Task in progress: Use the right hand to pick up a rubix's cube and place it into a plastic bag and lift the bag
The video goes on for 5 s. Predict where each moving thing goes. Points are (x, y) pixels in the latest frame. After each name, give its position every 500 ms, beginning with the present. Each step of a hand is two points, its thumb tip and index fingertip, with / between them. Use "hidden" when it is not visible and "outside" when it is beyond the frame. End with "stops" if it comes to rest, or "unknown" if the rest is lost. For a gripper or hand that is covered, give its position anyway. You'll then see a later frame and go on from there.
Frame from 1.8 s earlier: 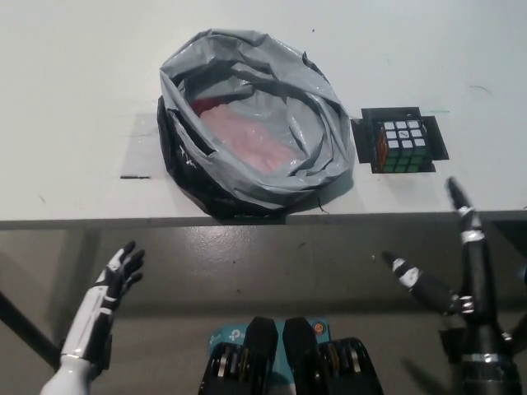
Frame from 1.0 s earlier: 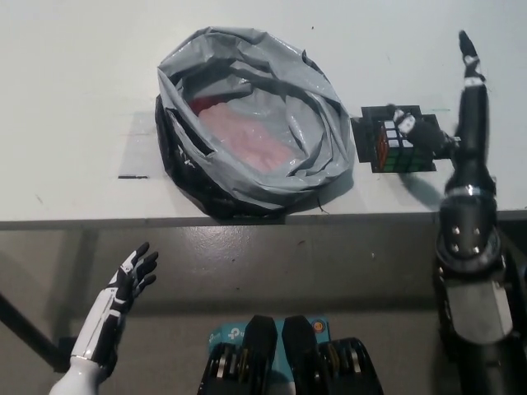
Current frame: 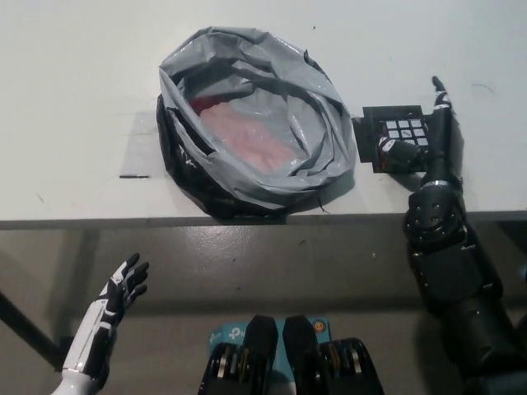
Rubik's cube: (403, 145) (410, 142) (408, 142) (407, 140) (415, 138) (428, 136) (445, 125) (456, 89) hidden hidden (271, 40)
left hand: (145, 288)/(137, 255) (144, 289)/(136, 255) (143, 286)/(135, 253) (141, 286)/(133, 253) (138, 284)/(130, 251) (135, 282)/(125, 249) (133, 283)/(124, 250) (133, 285)/(124, 251) (132, 286)/(123, 253) (132, 284)/(123, 251) (133, 279)/(123, 246)
right hand: (381, 138)/(435, 77) (387, 132)/(441, 87) (376, 146)/(429, 91) (377, 145)/(428, 92) (395, 128)/(429, 103) (417, 117)/(443, 109) (448, 102)/(478, 107) (473, 64)/(492, 82) outside outside (271, 7)/(291, 11)

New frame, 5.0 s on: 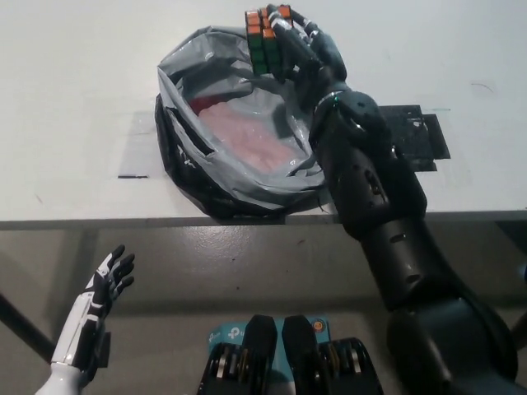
Rubik's cube: (271, 40) (241, 78) (217, 109) (217, 109) (217, 109) (217, 109) (217, 109) (217, 109) (217, 109) (221, 110) (232, 110)
grey and black plastic bag: (254, 123) (247, 119) (243, 116) (251, 118) (249, 118) (250, 118) (251, 118) (251, 118) (252, 118) (257, 117) (262, 110)
left hand: (133, 279)/(123, 246) (134, 271)/(124, 239) (135, 263)/(126, 231) (137, 257)/(127, 224) (136, 262)/(127, 229) (136, 263)/(127, 229) (136, 263)/(128, 229) (136, 263)/(128, 229) (136, 262)/(128, 228) stops
right hand: (271, 7)/(291, 11) (242, 38)/(267, 16) (218, 61)/(251, 16) (231, 47)/(281, 0) (297, 33)/(362, 7) (321, 100)/(359, 36) (314, 101)/(351, 43) (318, 110)/(354, 59) (320, 119)/(348, 73) (335, 106)/(354, 74) (351, 66)/(365, 35)

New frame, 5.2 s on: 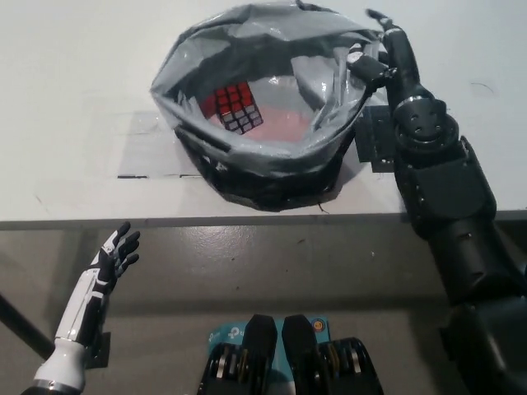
Rubik's cube: (238, 109) (256, 109) hidden hidden hidden hidden hidden hidden hidden (261, 115) (266, 116)
grey and black plastic bag: (263, 105) (279, 92) (284, 53) (270, 21) (259, 3) (245, 4) (233, 8) (249, 40) (263, 86) (270, 109) (277, 117)
left hand: (137, 257)/(128, 223) (138, 257)/(128, 224) (139, 259)/(129, 225) (139, 261)/(129, 226) (141, 259)/(131, 224) (143, 244)/(133, 209) (146, 241)/(136, 206) (150, 243)/(139, 206) stops
right hand: (356, 46)/(369, 12) (366, 23)/(385, 4) outside outside outside outside outside outside outside (319, 30)/(343, 14) (343, 55)/(372, 4)

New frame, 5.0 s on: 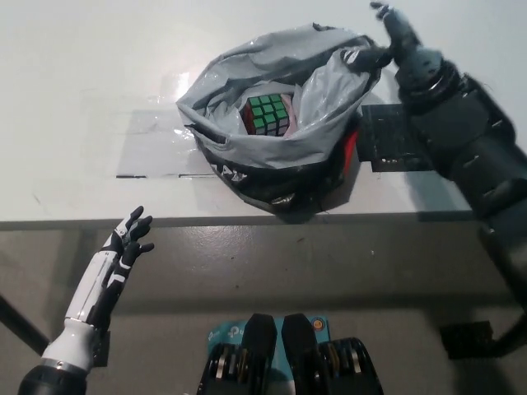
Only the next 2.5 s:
left hand: (152, 246)/(142, 207) (154, 247)/(142, 207) (148, 239)/(143, 205) (147, 244)/(142, 210) (136, 263)/(131, 229) (128, 281)/(122, 246)
right hand: (343, 55)/(372, 4) outside outside (424, 75)/(513, 24) (389, 237)/(448, 130) (358, 272)/(404, 181)

